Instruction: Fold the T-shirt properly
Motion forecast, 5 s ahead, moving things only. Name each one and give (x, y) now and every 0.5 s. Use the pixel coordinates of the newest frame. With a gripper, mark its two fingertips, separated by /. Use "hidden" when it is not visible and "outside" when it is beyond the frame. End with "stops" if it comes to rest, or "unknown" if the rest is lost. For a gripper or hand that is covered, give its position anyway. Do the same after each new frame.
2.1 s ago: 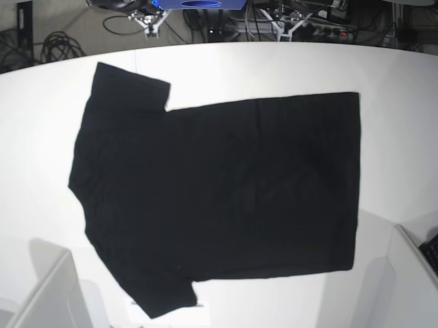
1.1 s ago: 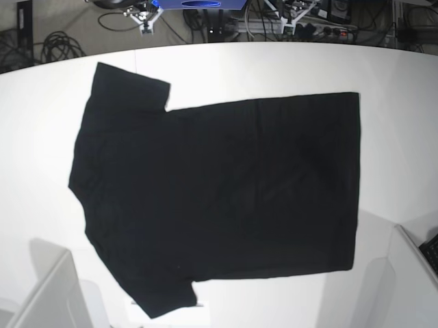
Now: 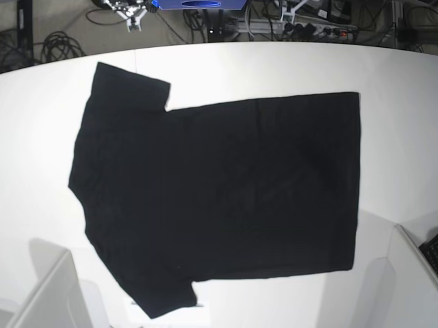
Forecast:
robot's left gripper: outside outside outside (311, 1)/(311, 0) (332, 33)/(332, 33) (337, 66)/(337, 66) (385, 76)/(353, 79) (389, 75)/(360, 81) (388, 78)/(361, 86) (373, 90)/(348, 100) (369, 96)/(347, 108)
robot's right gripper: (138, 4)/(138, 4) outside outside (91, 5)/(90, 5) (50, 57)/(50, 57) (74, 101)/(61, 97) (80, 129)/(68, 118) (92, 113)/(81, 102) (111, 107)/(98, 99) (106, 101)/(105, 100) (106, 100)/(106, 100)

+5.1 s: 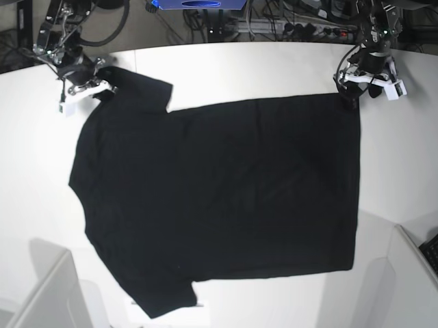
black T-shirt: (210, 189) (210, 189) (209, 183) (207, 171) (210, 160) (211, 161) (211, 165) (212, 178) (214, 186) (215, 188) (216, 189)
robot's left gripper: (369, 97)/(346, 109) (358, 104)/(346, 111) (339, 107)/(339, 107) (346, 93)/(346, 93) (351, 71)/(351, 71) (351, 73)/(351, 73) (351, 84)/(351, 84) (350, 112)/(349, 112) (349, 134)/(349, 134) (352, 141)/(351, 141) (353, 146)/(353, 146)
robot's right gripper: (107, 99)/(106, 99) (107, 100)/(106, 100) (105, 100)/(104, 100) (86, 84)/(85, 84) (89, 74)/(88, 74) (87, 85)/(86, 85) (83, 112)/(82, 112) (86, 146)/(86, 145) (96, 166)/(96, 165) (102, 179)/(102, 178) (102, 183)/(102, 182)

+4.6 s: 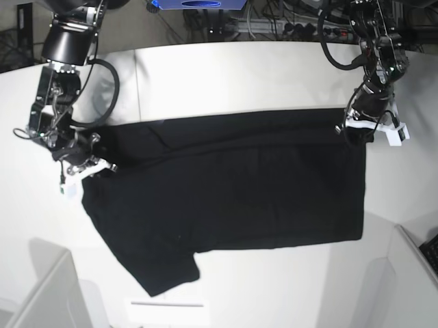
black T-shirt: (216, 189) (216, 189) (216, 189) (215, 189) (214, 189) (214, 189) (214, 189) (214, 189) (214, 189) (218, 180) (211, 151)
robot's left gripper: (353, 143)/(353, 144) (353, 148)/(353, 148) (347, 153)/(346, 153) (354, 149)/(340, 159) (383, 130)/(361, 150) (388, 106)/(367, 123) (382, 102)/(363, 120) (368, 118)/(350, 137) (357, 126)/(355, 128) (360, 114)/(359, 115) (361, 91)/(360, 92)
robot's right gripper: (106, 178)/(105, 178) (102, 184)/(102, 184) (102, 183)/(101, 183) (105, 188)/(94, 180) (75, 175)/(62, 159) (74, 147)/(64, 128) (76, 156)/(67, 137) (76, 155)/(67, 137) (76, 149)/(70, 139) (75, 136)/(74, 135) (68, 97)/(67, 96)

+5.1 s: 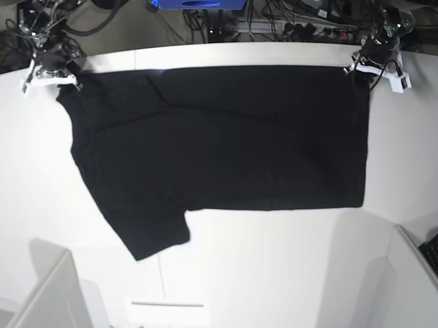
black T-shirt: (210, 146) (209, 134) stops
robot's left gripper: (360, 85)/(359, 85) (359, 73)/(358, 73) (361, 72)/(357, 74) (401, 76)/(377, 93) (411, 101)/(395, 114) (405, 108)/(405, 108) (405, 109)/(405, 109) (405, 116)/(405, 116) (409, 147)/(388, 165) (380, 188)/(356, 205) (369, 194)/(344, 204)
robot's right gripper: (65, 93)/(64, 92) (63, 80)/(62, 79) (67, 85)/(57, 73) (49, 98)/(40, 84) (76, 180)/(62, 170) (108, 231)/(85, 223) (117, 221)/(93, 215) (114, 217)/(114, 217) stops

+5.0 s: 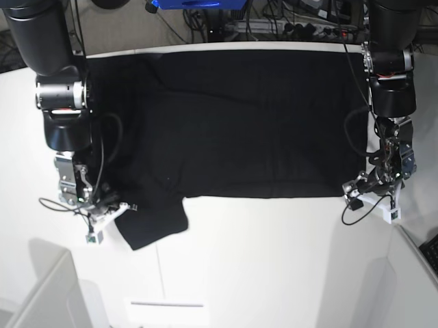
black T-shirt: (209, 132) (209, 132) (209, 132) (208, 131) (207, 131) (207, 128) (207, 123) (207, 117) (207, 111) (205, 106) (204, 101)
robot's left gripper: (369, 194)/(344, 204) (363, 195)/(339, 205) (350, 194)/(349, 194) (344, 190)/(343, 190) (341, 203)/(340, 203) (357, 195)/(356, 196) (351, 178)/(350, 178) (350, 170)/(349, 171) (361, 160)/(360, 160) (364, 152)/(363, 152) (370, 139)/(369, 139)
robot's right gripper: (115, 218)/(115, 218) (115, 218)/(115, 218) (115, 217)/(115, 217) (112, 216)/(112, 216) (97, 217)/(96, 217) (91, 211)/(91, 211) (75, 202)/(75, 202) (73, 187)/(72, 187) (68, 187)/(67, 187) (58, 173)/(57, 173) (59, 158)/(59, 158)

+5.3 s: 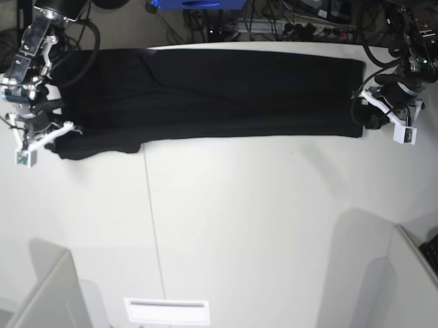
black T-shirt: (204, 98) (204, 95) (206, 93) (207, 91) (209, 87) (212, 85) (212, 85) (212, 85) (211, 104) (209, 133) (207, 134)
robot's left gripper: (367, 128)/(366, 128) (364, 106)/(363, 106) (364, 107)/(363, 107) (364, 101)/(363, 101) (365, 101)/(364, 101) (369, 96)/(368, 96) (379, 106)/(351, 102) (367, 96)/(367, 96) (347, 104)/(347, 104) (345, 138)/(345, 138) (380, 148)/(380, 148)
robot's right gripper: (52, 152)/(52, 152) (54, 142)/(53, 142) (51, 120)/(51, 120) (60, 101)/(60, 101) (70, 89)/(69, 89) (74, 91)/(65, 89) (70, 103)/(58, 100) (82, 100)/(82, 100) (94, 109)/(94, 109) (82, 145)/(82, 145) (70, 161)/(70, 161)

